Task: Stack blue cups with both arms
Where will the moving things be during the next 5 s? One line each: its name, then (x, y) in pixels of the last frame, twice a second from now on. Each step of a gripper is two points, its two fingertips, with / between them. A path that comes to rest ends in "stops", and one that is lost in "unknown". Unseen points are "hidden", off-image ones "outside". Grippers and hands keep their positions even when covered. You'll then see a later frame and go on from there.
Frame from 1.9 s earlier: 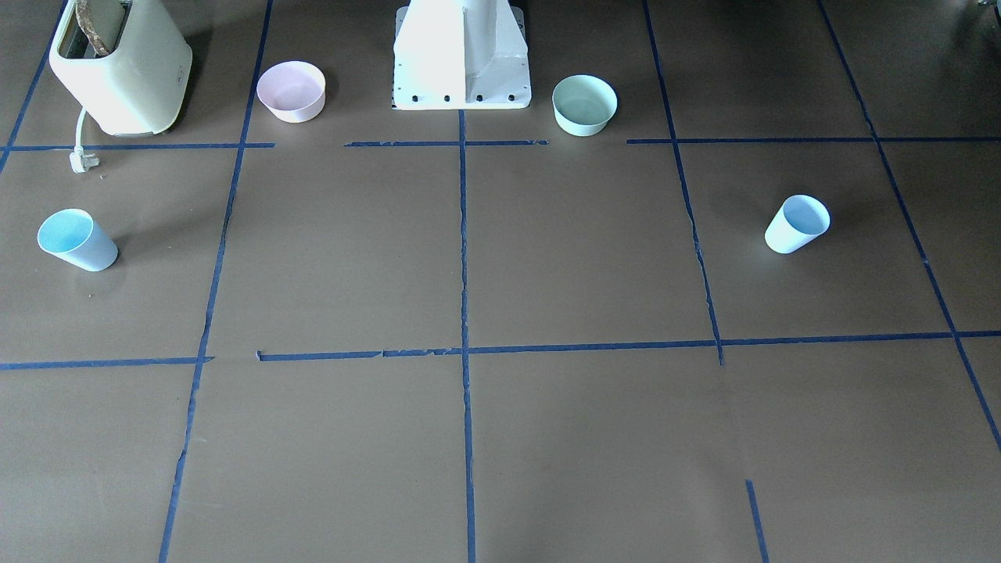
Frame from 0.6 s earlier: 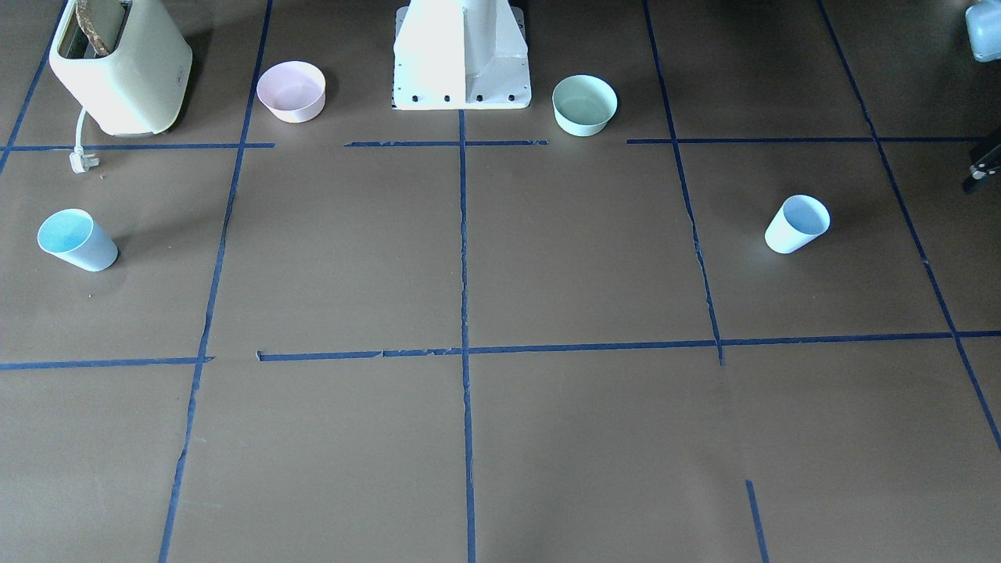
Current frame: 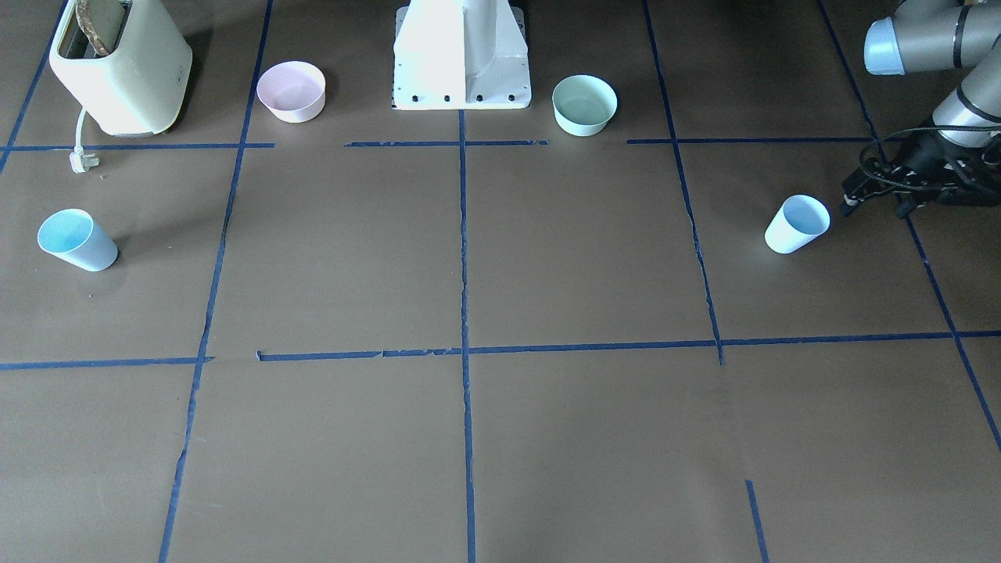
pale blue cup: (796, 224) (796, 224) (780, 224) (761, 224) (627, 233) (519, 243) (458, 256) stops
right gripper: (846, 213)/(903, 214) (811, 215)/(863, 214) (791, 217)/(824, 218) (772, 219)/(786, 222) (640, 231)/(652, 235) (530, 242)/(541, 248) (464, 254)/(480, 261) (513, 243)/(553, 253) (687, 221)/(747, 234) (796, 206)/(868, 222) outside

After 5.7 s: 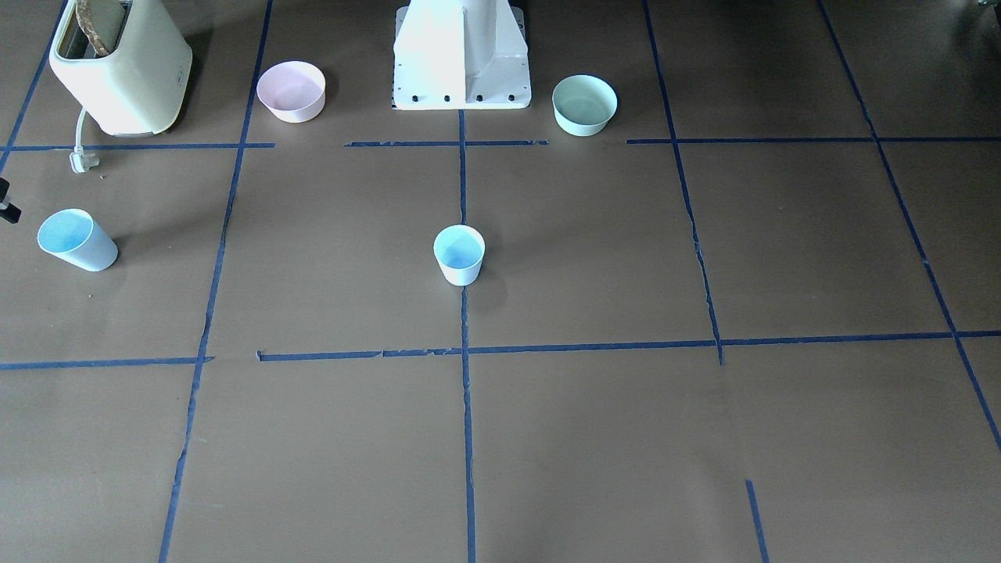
blue cup: (78, 239) (78, 239) (78, 239) (110, 245) (182, 253) (328, 233) (422, 221) (449, 218) (456, 235) (457, 250) (457, 250)
left gripper: (17, 217)/(0, 235) (36, 230)/(18, 245) (55, 242)/(36, 255) (96, 252)/(80, 261) (168, 256)/(159, 262) (311, 233)/(304, 239) (404, 219)/(397, 225) (430, 215)/(423, 221) (446, 220)/(420, 221) (394, 233)/(347, 232) (234, 252)/(170, 262)

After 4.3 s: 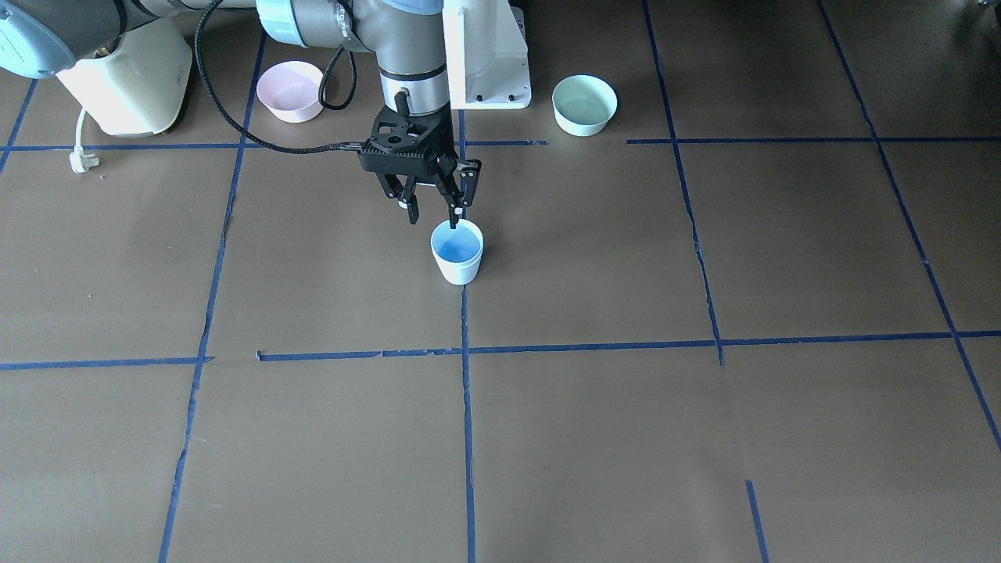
left gripper: (454, 225)/(413, 221) (294, 245)/(236, 251) (135, 265)/(59, 281) outside outside outside outside outside outside outside outside

